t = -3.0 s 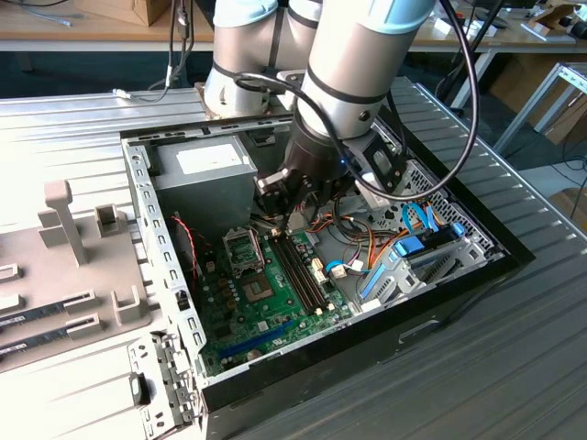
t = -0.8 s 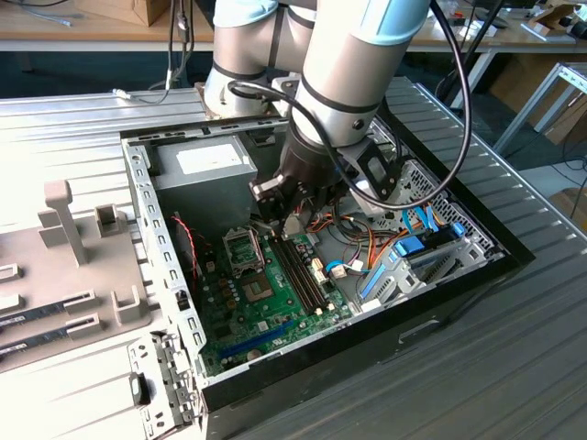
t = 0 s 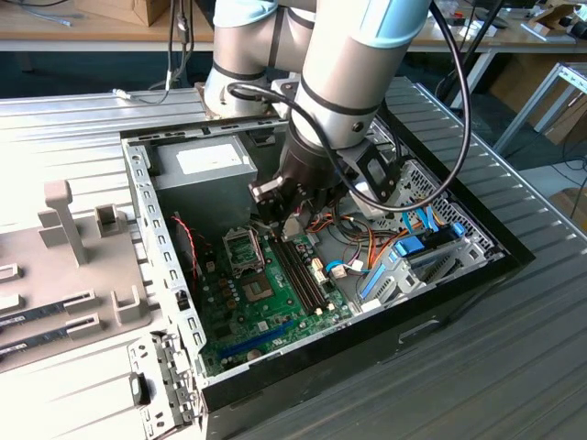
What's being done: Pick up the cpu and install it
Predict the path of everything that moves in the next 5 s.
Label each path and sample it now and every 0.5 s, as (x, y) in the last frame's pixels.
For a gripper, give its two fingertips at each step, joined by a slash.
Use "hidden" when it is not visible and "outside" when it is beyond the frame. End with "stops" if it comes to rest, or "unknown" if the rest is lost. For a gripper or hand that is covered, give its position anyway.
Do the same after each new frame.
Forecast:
square silver CPU: (293, 227) (292, 228) (292, 229) (292, 229) (292, 230) (290, 232) (288, 233) (287, 234) stops
gripper: (302, 223)/(278, 230) (302, 224)/(278, 231) (302, 225)/(278, 232) (302, 226)/(278, 233) (302, 227)/(277, 234) (299, 228)/(275, 235) (298, 229)/(273, 236) (297, 231)/(273, 238) stops

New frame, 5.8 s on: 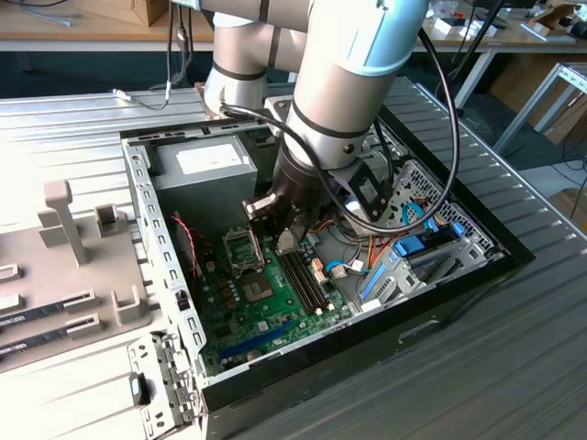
square silver CPU: (286, 240) (286, 241) (285, 242) (284, 243) (283, 244) (282, 245) (281, 246) (278, 248) (275, 249) (271, 253) (268, 255)
gripper: (297, 236)/(273, 243) (296, 238)/(272, 245) (295, 239)/(270, 246) (293, 240)/(269, 248) (292, 241)/(268, 248) (291, 242)/(267, 249) (291, 242)/(266, 250) (289, 243)/(265, 250) (285, 245)/(260, 253) (281, 249)/(256, 257) (279, 251)/(254, 259)

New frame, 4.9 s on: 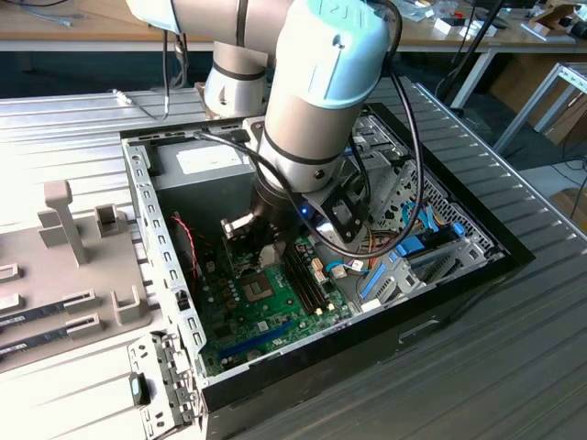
square silver CPU: (269, 255) (266, 257) (265, 258) (264, 260) (264, 263) (263, 268) (262, 273) (261, 277) (260, 281) stops
gripper: (279, 251)/(255, 259) (277, 253)/(253, 260) (276, 254)/(252, 262) (275, 255)/(251, 263) (273, 258)/(249, 266) (270, 262)/(245, 270) (271, 270)/(247, 278) (271, 273)/(247, 280) (270, 275)/(246, 283) (269, 280)/(245, 288) (270, 282)/(246, 290)

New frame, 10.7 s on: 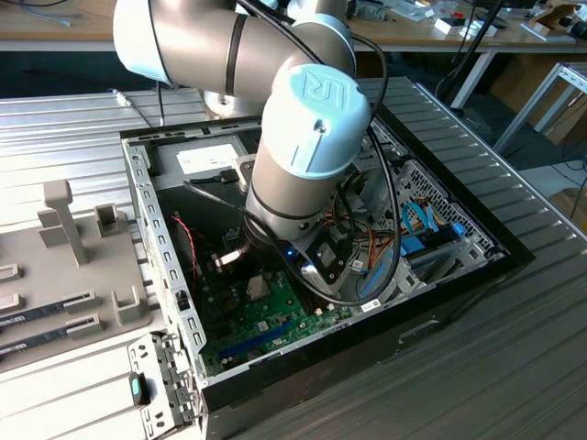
gripper: (270, 274)/(242, 284) (268, 283)/(249, 289) (270, 287)/(251, 294) (269, 285)/(250, 291) (269, 284)/(250, 291) (268, 281)/(249, 288) (267, 281)/(249, 288) (270, 279)/(246, 288) stops

